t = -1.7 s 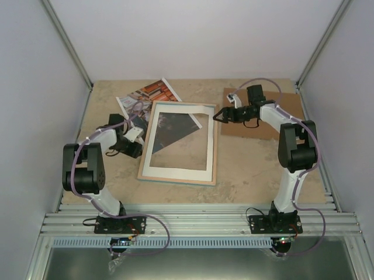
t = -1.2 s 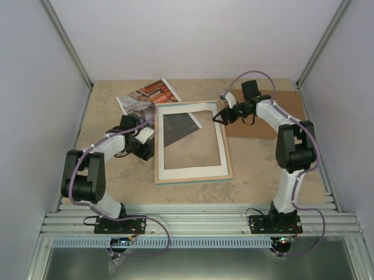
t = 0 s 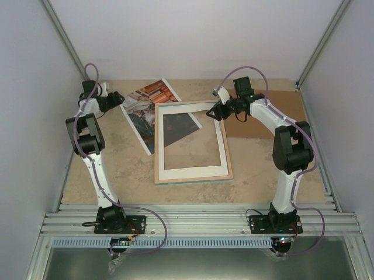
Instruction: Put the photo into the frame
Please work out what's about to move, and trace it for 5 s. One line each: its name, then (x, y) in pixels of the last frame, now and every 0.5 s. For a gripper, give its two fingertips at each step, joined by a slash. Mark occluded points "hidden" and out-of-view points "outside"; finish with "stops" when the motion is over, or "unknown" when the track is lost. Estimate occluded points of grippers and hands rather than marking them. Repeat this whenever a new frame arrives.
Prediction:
photo print with white back: (158, 114) (157, 113) (154, 93) (165, 99) (179, 130) (172, 128) (169, 121) (169, 123) (169, 125) stops
robot's left gripper: (113, 105)/(124, 99) (124, 100)/(125, 99) (110, 50)/(110, 50) (182, 106)/(182, 106) (185, 161)/(185, 161) (166, 139)/(170, 155) (144, 139)/(158, 153) (131, 135)/(149, 135) (136, 138)/(145, 130) (138, 132)/(145, 126) (139, 132)/(145, 127)
robot's right gripper: (207, 114)/(214, 107) (219, 108)/(227, 102) (233, 98)/(241, 94) (248, 97)/(256, 94) (246, 105)/(253, 103) (230, 114)/(237, 111) (223, 114)/(229, 109) (221, 113)/(228, 109) (211, 112)/(218, 109) (196, 116)/(202, 115) (194, 117)/(202, 116)

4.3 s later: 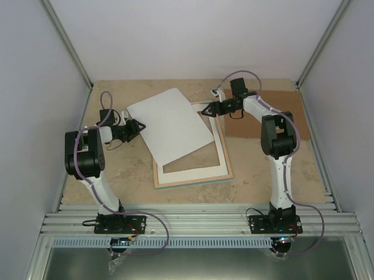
wooden picture frame: (188, 143) (188, 143) (188, 143) (188, 143) (188, 143) (188, 143) (188, 143) (188, 143) (188, 143) (188, 143) (173, 143)
photo print with white back: (169, 125) (168, 126) (167, 126) (169, 124) (176, 130) (184, 136) (189, 141) (189, 143) (188, 143) (188, 143) (174, 143)
robot's left gripper: (138, 133)/(145, 126) (139, 132)/(145, 126) (139, 132)/(144, 127) (140, 132)/(143, 130) (148, 127)/(148, 127) (155, 129)/(156, 129) (161, 132)/(161, 132) (160, 137)/(161, 137) (151, 134)/(161, 133) (144, 134)/(156, 133) (133, 129)/(144, 126)
robot's right gripper: (202, 113)/(208, 111) (193, 116)/(201, 115) (193, 117)/(198, 117) (191, 114)/(193, 114) (200, 116)/(200, 116) (214, 128)/(216, 128) (216, 135)/(217, 135) (218, 135)/(219, 135) (217, 128)/(219, 128) (220, 133)/(227, 131) (205, 138)/(210, 137)

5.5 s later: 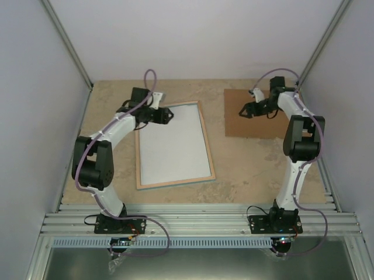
wooden picture frame: (172, 143) (172, 143) (159, 145) (139, 148) stops
photo print with white back: (172, 143) (172, 143) (160, 145) (139, 148) stops
brown backing board: (265, 114) (262, 114) (248, 120) (233, 128) (233, 129) (233, 129) (223, 123) (206, 130) (207, 124) (210, 114) (215, 100)
robot's left gripper: (161, 114)/(173, 115) (208, 123)/(217, 131) (198, 128)/(207, 135) (184, 129)/(195, 134) (188, 134)/(199, 135) (190, 134)/(200, 134) (186, 126)/(194, 127) (159, 141)/(169, 140) (159, 147)/(166, 144) (169, 139)/(171, 138) (177, 100)/(178, 100)
robot's right gripper: (239, 115)/(249, 112) (253, 119)/(264, 117) (238, 125)/(247, 123) (238, 125)/(247, 125) (270, 132)/(280, 138) (268, 133)/(275, 138) (260, 130)/(266, 134) (242, 131)/(248, 134) (243, 131)/(248, 135) (245, 131)/(250, 134) (252, 105)/(265, 100)

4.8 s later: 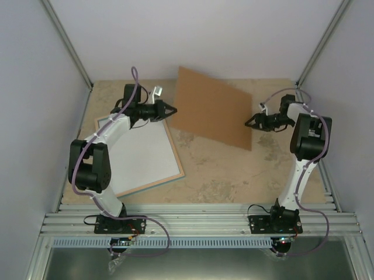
wooden picture frame: (137, 148) (137, 148) (137, 148) (137, 148) (137, 148) (137, 148) (137, 148) (142, 146) (158, 141) (168, 137) (168, 137)
photo print with white back: (137, 148) (137, 148) (137, 148) (137, 148) (137, 148) (137, 148) (137, 148) (142, 146) (158, 141) (168, 137) (168, 137)
brown backing board: (212, 108) (215, 96) (215, 98) (224, 83) (231, 67) (223, 80) (221, 97) (223, 107) (221, 109) (218, 114) (214, 118)
robot's left gripper: (176, 111)/(176, 111) (177, 97)/(177, 97) (175, 98)/(175, 98) (171, 98)/(173, 91) (150, 68)/(161, 65) (120, 96)/(136, 92) (90, 145)/(105, 138) (99, 159)/(112, 152) (126, 145)/(138, 142) (145, 104)/(157, 104) (180, 112)/(187, 108)
robot's right gripper: (246, 124)/(253, 126) (223, 113)/(235, 96) (212, 128)/(218, 112) (215, 109)/(215, 109) (247, 72)/(248, 71) (247, 79)/(247, 79) (246, 91)/(246, 91) (251, 100)/(251, 100) (250, 105)/(250, 105) (247, 108)/(246, 108) (241, 110)/(241, 110)

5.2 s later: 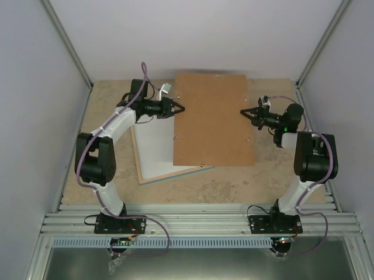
brown backing board: (213, 120) (210, 121) (209, 125) (207, 134) (206, 136) (203, 134) (203, 132) (197, 134) (188, 130) (182, 131) (182, 131)
robot's left gripper: (183, 111)/(185, 110) (181, 112)/(181, 112) (179, 117)/(180, 116) (165, 124)/(170, 120) (176, 126)/(186, 136) (199, 151)/(201, 171) (191, 153)/(193, 172) (169, 136)/(178, 153) (126, 129)/(138, 129) (127, 132)/(133, 131) (132, 132)/(136, 132)
robot's right gripper: (241, 112)/(241, 113) (237, 114)/(237, 116) (235, 118)/(235, 119) (231, 124)/(231, 125) (230, 127)/(230, 127) (228, 124)/(228, 125) (228, 123)/(228, 123) (222, 124)/(222, 124) (210, 118)/(210, 118) (204, 118)/(204, 119) (202, 119)/(202, 120)

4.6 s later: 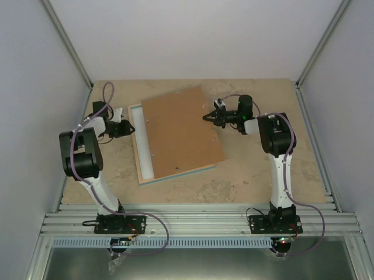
wooden picture frame: (168, 137) (172, 140) (176, 143) (179, 143) (189, 141) (192, 141) stops
photo print with white back: (168, 137) (172, 140) (176, 143) (179, 143) (189, 141) (192, 141) (194, 141) hidden hidden hidden hidden
brown backing board: (181, 131) (182, 131) (184, 132) (186, 133) (191, 135) (193, 136) (194, 138) stops
robot's left gripper: (128, 132)/(134, 130) (134, 132)/(137, 131) (143, 131)/(146, 130) (144, 132)/(146, 130) (155, 130)/(157, 129) (157, 129)/(157, 128) (158, 129)/(159, 128) (158, 129)/(160, 128) (152, 128)/(160, 125) (147, 129)/(159, 133) (152, 147)/(160, 150)
robot's right gripper: (203, 119)/(203, 119) (202, 120)/(202, 120) (206, 123)/(206, 123) (209, 124)/(209, 125) (214, 126)/(214, 127) (216, 128)/(216, 128) (217, 128)/(217, 129) (213, 125)/(221, 132) (217, 120)/(230, 124) (203, 135)/(208, 128) (199, 153)/(200, 147)

